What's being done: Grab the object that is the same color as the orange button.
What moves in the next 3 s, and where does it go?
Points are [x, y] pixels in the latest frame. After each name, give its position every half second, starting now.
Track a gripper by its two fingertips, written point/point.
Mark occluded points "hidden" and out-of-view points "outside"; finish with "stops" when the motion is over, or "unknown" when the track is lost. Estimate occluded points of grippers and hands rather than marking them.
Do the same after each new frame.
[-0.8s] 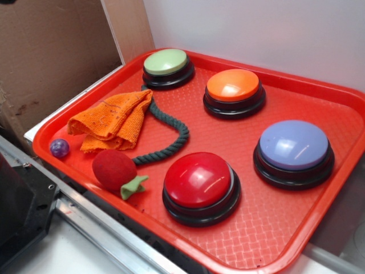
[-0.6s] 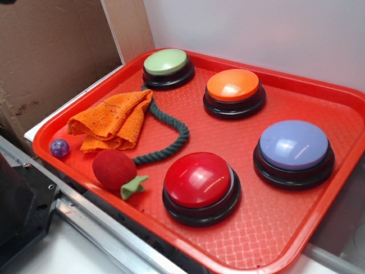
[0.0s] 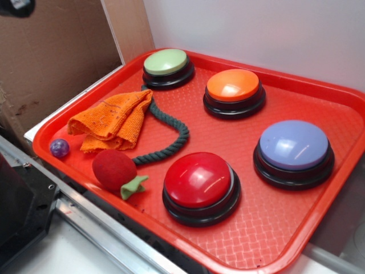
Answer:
orange cloth: [111, 121] [111, 121] [111, 121] [111, 121] [107, 114] [97, 97] [87, 80]
robot's right gripper: outside/[28, 11] [19, 37]/[60, 35] [46, 83]/[88, 83] [66, 109]/[105, 110] [76, 126]/[103, 125] [80, 117]/[92, 117] [70, 64]/[81, 66]

